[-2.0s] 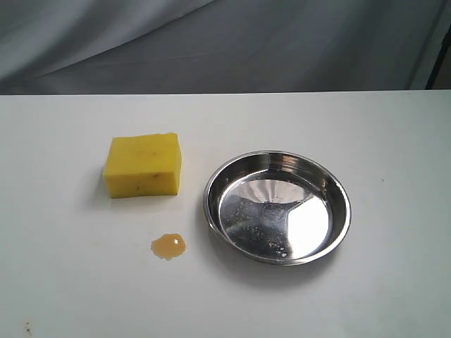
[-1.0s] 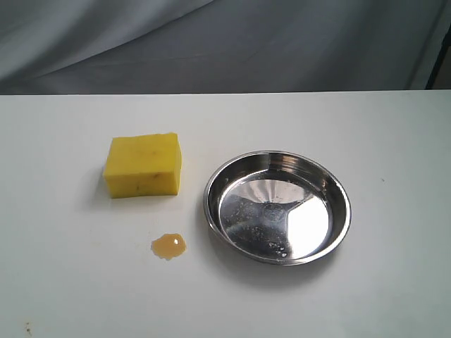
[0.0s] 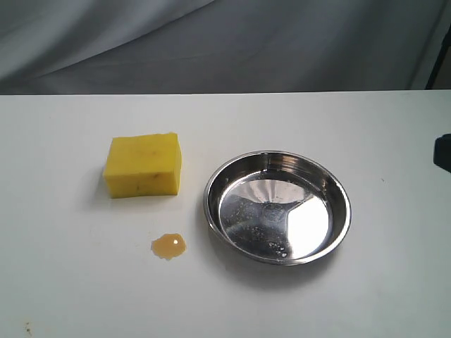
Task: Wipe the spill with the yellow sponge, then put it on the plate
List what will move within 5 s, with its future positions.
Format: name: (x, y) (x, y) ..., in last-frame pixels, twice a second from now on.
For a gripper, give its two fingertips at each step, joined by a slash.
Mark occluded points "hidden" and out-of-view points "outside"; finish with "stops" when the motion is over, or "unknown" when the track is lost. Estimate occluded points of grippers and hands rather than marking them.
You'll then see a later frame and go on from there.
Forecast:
yellow sponge: (143, 165) (143, 165) (143, 165) (143, 165) (143, 165) (143, 165) (143, 165) (143, 168) (144, 165) (145, 176) (146, 225)
robot's right gripper: (440, 150)/(440, 150) (344, 168)/(344, 168) (266, 138)/(266, 138) (211, 117)/(227, 107) (157, 141)/(192, 108) (145, 170)/(179, 135) (148, 176)/(180, 143) (160, 174)/(174, 160) (165, 162)/(168, 160) (168, 170)/(171, 167) (173, 217)/(175, 213)

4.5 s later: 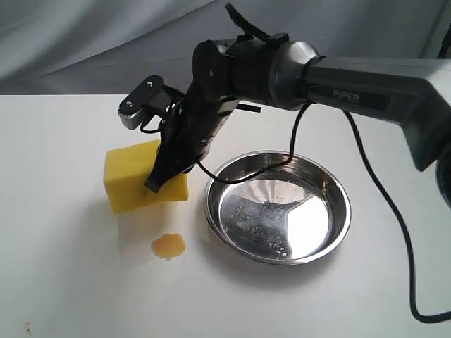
yellow sponge: (145, 176) (146, 225) (148, 227) (149, 235) (144, 263) (149, 259) (160, 221) (153, 207) (160, 208) (148, 189) (148, 204)
robot's right gripper: (168, 170)/(171, 167) (173, 217)/(175, 213) (181, 229)/(183, 225) (176, 253)/(177, 250) (175, 263)/(176, 259) (179, 257)/(181, 254) (192, 220)/(194, 217) (171, 184)/(173, 181) (185, 226)/(186, 223) (170, 202)/(171, 200) (180, 228)/(181, 226)

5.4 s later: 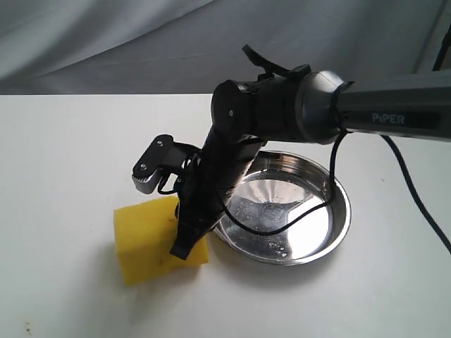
yellow sponge: (159, 239) (158, 242) (158, 242) (158, 242) (174, 260) (191, 277) (154, 221) (161, 235) (178, 259) (165, 243) (177, 248)
round steel plate: (277, 208) (277, 208) (277, 208) (277, 208) (278, 208) (278, 208) (278, 208) (278, 208) (278, 208) (278, 208) (286, 208)
robot's right gripper: (185, 236)/(186, 234) (176, 256)/(197, 219) (112, 239)/(139, 191) (132, 270)/(150, 227) (150, 259)/(153, 250) (171, 288)/(173, 280) (135, 228)/(138, 221) (145, 245)/(146, 239) (170, 287)/(172, 281) (147, 248)/(149, 242) (146, 234)/(149, 230)

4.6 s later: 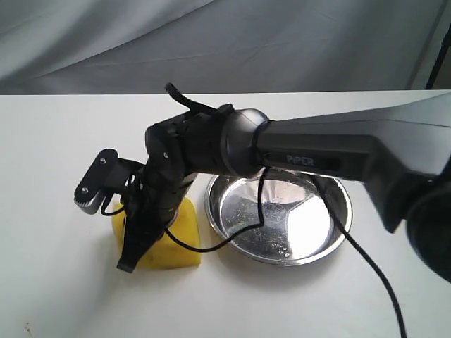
yellow sponge: (156, 233) (182, 252) (208, 270) (211, 278) (190, 252) (182, 246) (201, 278) (205, 282) (164, 209) (151, 263) (193, 200)
round steel plate: (278, 208) (288, 208) (298, 208) stops
robot's right gripper: (141, 240)/(144, 234) (153, 240)/(156, 235) (187, 278)/(189, 272) (197, 300)/(199, 294) (167, 265)/(169, 260) (158, 250)/(160, 246) (178, 301)/(180, 295) (186, 302)/(188, 296) (164, 208)/(166, 204) (122, 304)/(123, 299) (179, 206)/(182, 203)

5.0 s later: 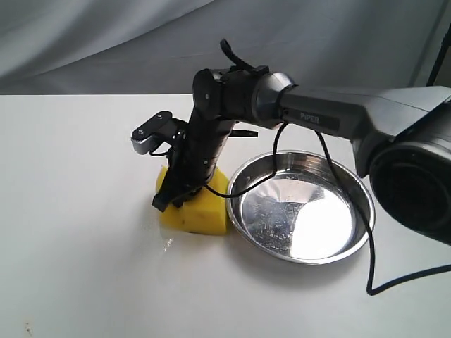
yellow sponge: (193, 200) (159, 262) (128, 301) (142, 285) (157, 268) (163, 262) (163, 262) (163, 262) (164, 262) (166, 260) (166, 252)
robot's right gripper: (179, 206)/(182, 203) (135, 282)/(138, 278) (100, 327)/(103, 322) (134, 295)/(152, 264) (117, 300)/(147, 247) (123, 251)/(151, 196) (183, 217)/(208, 180) (176, 241)/(198, 206) (182, 253)/(198, 227) (188, 243)/(190, 240) (188, 243)/(190, 240)

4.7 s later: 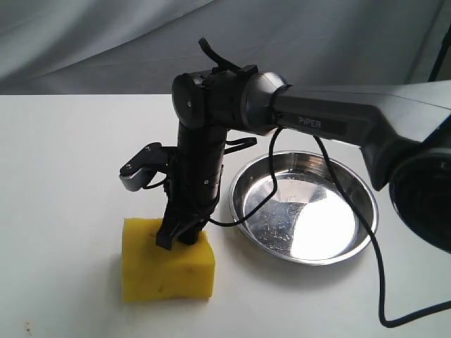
yellow sponge: (168, 258) (166, 248) (168, 241) (178, 241) (187, 241) (178, 241) (168, 241) (160, 240) (161, 232) (185, 171) (204, 161)
robot's right gripper: (188, 243)/(190, 240) (187, 242)/(190, 239) (186, 210)/(188, 207) (203, 205)/(205, 203) (210, 242)/(212, 239) (203, 282)/(205, 279) (162, 206)/(164, 204) (184, 258)/(186, 255) (185, 224)/(187, 221) (192, 121)/(195, 119) (223, 162)/(225, 161)

